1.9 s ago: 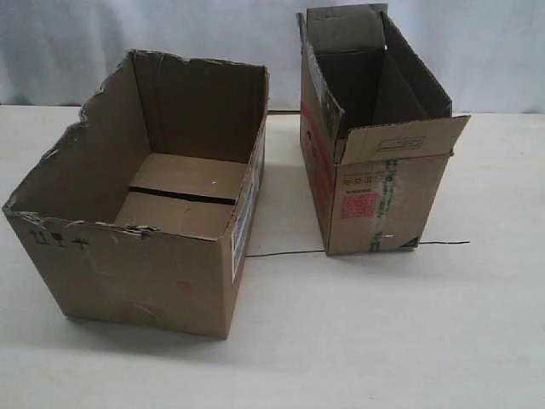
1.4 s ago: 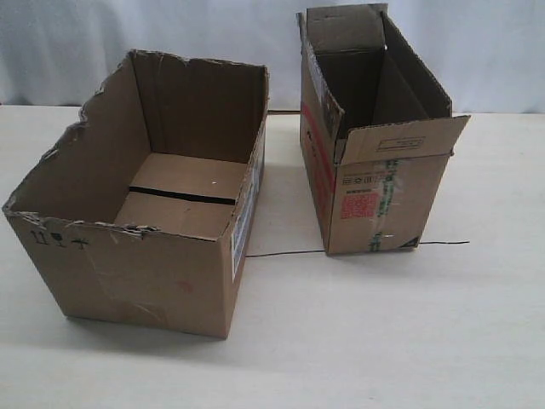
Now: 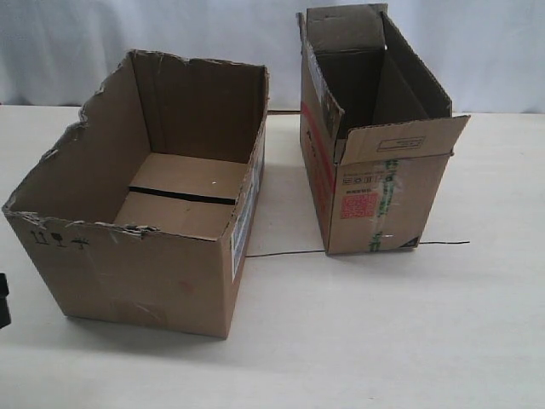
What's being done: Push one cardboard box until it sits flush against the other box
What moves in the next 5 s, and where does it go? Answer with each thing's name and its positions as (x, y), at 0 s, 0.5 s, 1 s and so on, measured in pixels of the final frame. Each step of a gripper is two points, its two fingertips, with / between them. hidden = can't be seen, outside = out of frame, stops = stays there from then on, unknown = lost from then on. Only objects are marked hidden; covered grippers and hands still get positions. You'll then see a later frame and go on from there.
wide cardboard box with torn edges: (149, 196) (150, 195) (159, 185) (174, 168) (180, 159) (185, 150) (187, 147) (187, 147) (187, 147) (187, 147) (202, 145)
robot's left gripper: (1, 289)/(1, 289) (83, 321)/(83, 321) (116, 250)/(116, 250) (152, 200)/(152, 200) (166, 169)/(166, 169) (164, 176)/(164, 176) outside outside (53, 117)/(53, 117) (93, 128)/(93, 128) (134, 122)/(134, 122)

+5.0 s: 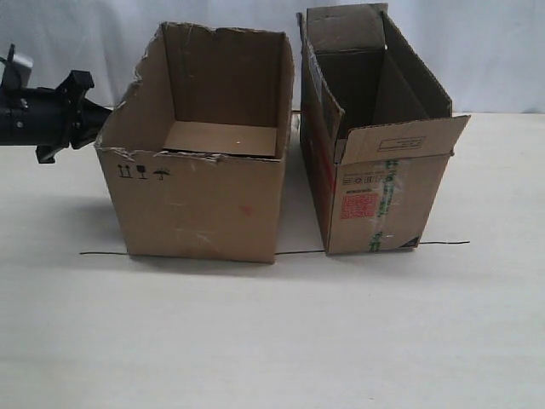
wide cardboard box with torn edges: (202, 145) (222, 145) (238, 146) stops
robot's left gripper: (134, 122)/(134, 122) (156, 130)/(156, 130) (166, 133)/(166, 133) (166, 135)/(166, 135) (101, 97)/(101, 97) outside outside (53, 197)/(53, 197) (156, 210)/(156, 210) (194, 179)/(194, 179) (198, 180)/(198, 180)

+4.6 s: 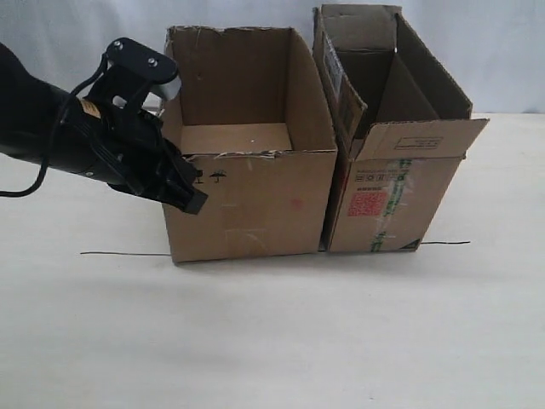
robot's left gripper: (197, 181)/(197, 181) (198, 179)/(198, 179) (185, 122)/(185, 122) (71, 98)/(71, 98) (138, 118)/(138, 118) (148, 108)/(148, 108) (161, 110)/(161, 110) outside outside outside outside

